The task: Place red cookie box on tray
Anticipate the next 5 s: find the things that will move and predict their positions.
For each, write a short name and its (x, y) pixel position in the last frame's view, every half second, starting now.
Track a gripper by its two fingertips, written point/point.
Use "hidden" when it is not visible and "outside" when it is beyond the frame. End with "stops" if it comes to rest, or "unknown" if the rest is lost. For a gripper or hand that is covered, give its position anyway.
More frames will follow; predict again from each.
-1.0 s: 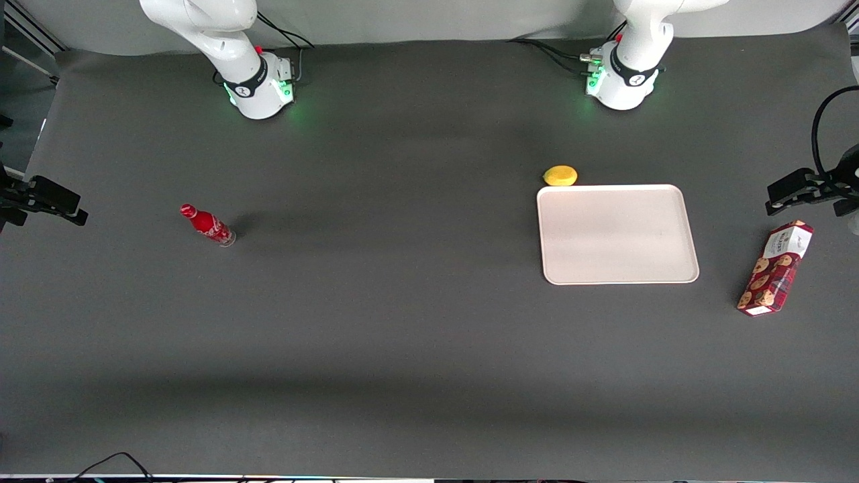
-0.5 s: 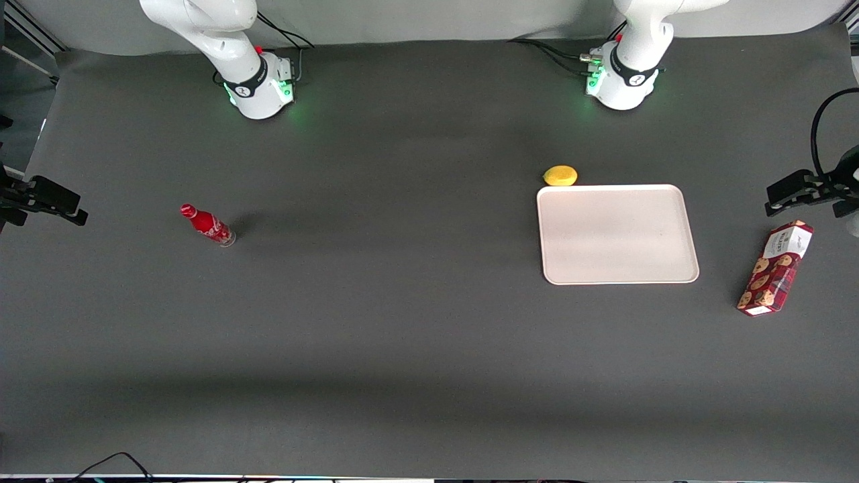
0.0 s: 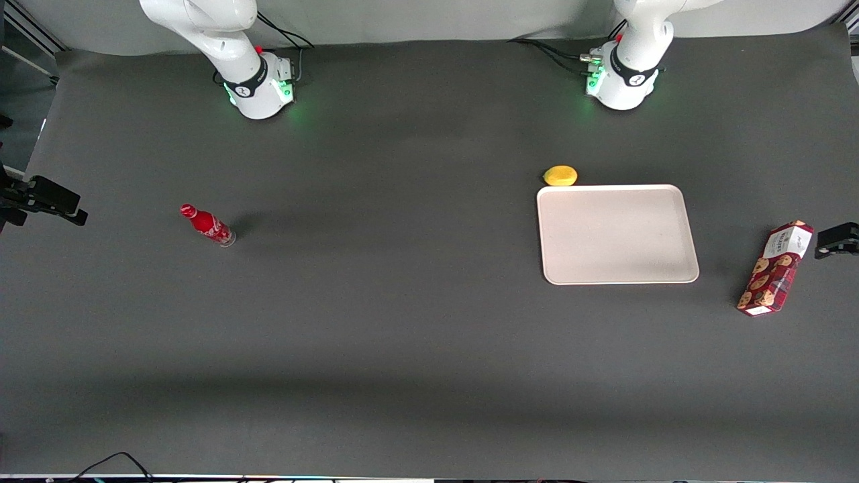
red cookie box: (776, 268) (776, 268) (776, 268) (776, 268) (782, 269) (809, 250) (747, 245) (700, 236) (682, 229) (674, 229) (672, 231)
gripper: (818, 254)/outside (802, 262)/(848, 283) (773, 260)/(809, 280) (761, 267)/(782, 279) (773, 275)/(777, 277) (811, 251)/(814, 252) (742, 242)/(745, 243) (692, 243)/(695, 243) (677, 233)/(680, 233) (669, 232)/(680, 232) (668, 240)/(703, 240)

